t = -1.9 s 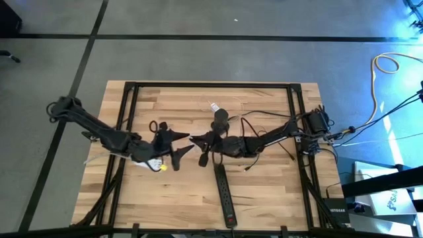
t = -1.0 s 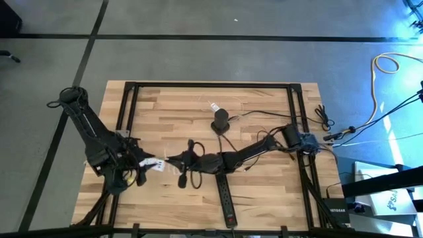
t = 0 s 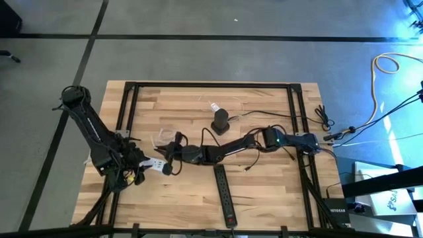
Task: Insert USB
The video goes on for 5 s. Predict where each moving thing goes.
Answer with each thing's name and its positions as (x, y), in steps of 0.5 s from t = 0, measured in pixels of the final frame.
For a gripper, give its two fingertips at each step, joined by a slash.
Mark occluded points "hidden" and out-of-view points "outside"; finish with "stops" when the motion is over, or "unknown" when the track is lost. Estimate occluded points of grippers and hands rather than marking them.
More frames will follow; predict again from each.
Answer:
white USB cable: (163, 139) (163, 152) (164, 157) stops
robot's left gripper: (150, 160)/(152, 165) (154, 168)/(154, 174) (152, 169)/(152, 175) (151, 164)/(152, 170) (147, 158)/(148, 164) (140, 155)/(141, 162) (134, 156)/(134, 163) (139, 154)/(138, 160) (139, 164)/(138, 170) (144, 166)/(144, 173) (151, 160)/(151, 167)
robot's right gripper: (155, 148)/(155, 148) (158, 160)/(158, 160) stops

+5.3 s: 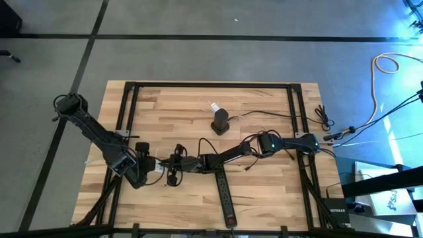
white power strip: (148, 163) (149, 164) (150, 164) (150, 164) (150, 164) (151, 163) (151, 163) (152, 163) (154, 163) (155, 162) (157, 161)
white USB cable: (167, 159) (167, 160) (167, 160) (167, 160) (168, 161) (169, 162) (170, 162) (172, 161) (174, 161) stops
robot's left gripper: (151, 159)/(150, 169) (154, 160)/(152, 171) (157, 159)/(157, 169) (157, 159)/(157, 169) (157, 159)/(157, 169) (156, 158)/(156, 168) (155, 158)/(156, 168) (156, 158)/(156, 169) (156, 158)/(157, 168) (160, 154)/(161, 164) (160, 154)/(161, 164)

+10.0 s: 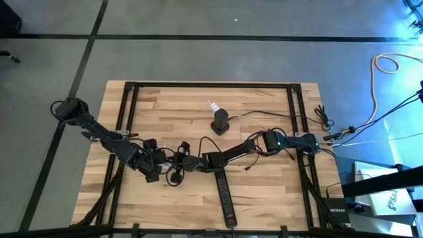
robot's left gripper: (161, 155)/(162, 165) (162, 155)/(163, 165) (162, 154)/(162, 164) (161, 154)/(162, 164) (161, 156)/(161, 166) (161, 157)/(160, 167) (150, 155)/(148, 165) (150, 155)/(149, 166) (150, 155)/(149, 165) (151, 158)/(150, 167) (154, 160)/(154, 167)

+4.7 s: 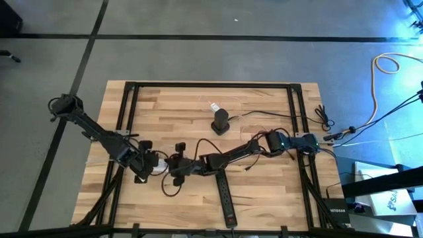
white USB cable: (174, 157) (178, 158) (180, 158) (180, 159) (181, 159) (181, 159) (180, 159) (180, 159) (183, 160) (185, 161) (186, 161)
robot's left gripper: (153, 160)/(152, 168) (156, 161)/(155, 168) (158, 160)/(157, 168) (158, 160)/(158, 168) (159, 161)/(159, 168) (159, 161)/(159, 168) (159, 160)/(159, 167) (159, 160)/(159, 167) (162, 161)/(162, 168) (167, 160)/(167, 167) (167, 160)/(167, 167)
robot's right gripper: (165, 161)/(165, 161) (168, 159)/(168, 159) (170, 160)/(170, 160) (171, 163)/(171, 163) (173, 167)/(173, 167) (170, 163)/(170, 163) (168, 163)/(169, 158) (170, 162)/(171, 159) (170, 164)/(171, 160) (176, 165)/(177, 160) (177, 163)/(178, 158)

